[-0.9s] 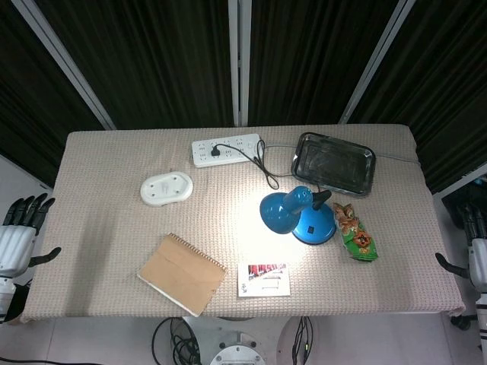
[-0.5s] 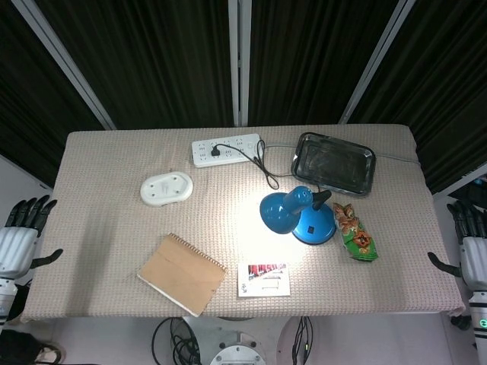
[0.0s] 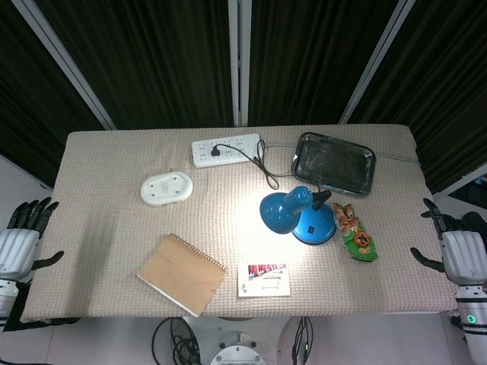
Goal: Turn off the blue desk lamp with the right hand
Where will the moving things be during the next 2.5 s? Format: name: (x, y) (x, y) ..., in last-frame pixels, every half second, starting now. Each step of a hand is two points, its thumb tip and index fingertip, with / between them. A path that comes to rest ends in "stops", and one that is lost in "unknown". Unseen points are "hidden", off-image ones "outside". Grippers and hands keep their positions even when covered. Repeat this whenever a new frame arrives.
right robot hand: (412, 249)/(425, 199) (376, 251)/(373, 213) (344, 252)/(329, 224) (327, 252)/(310, 228) stops
human hand: outside outside (35, 190)/(37, 182) (39, 188)/(43, 181) (25, 208)/(31, 203) (12, 216)/(18, 210)

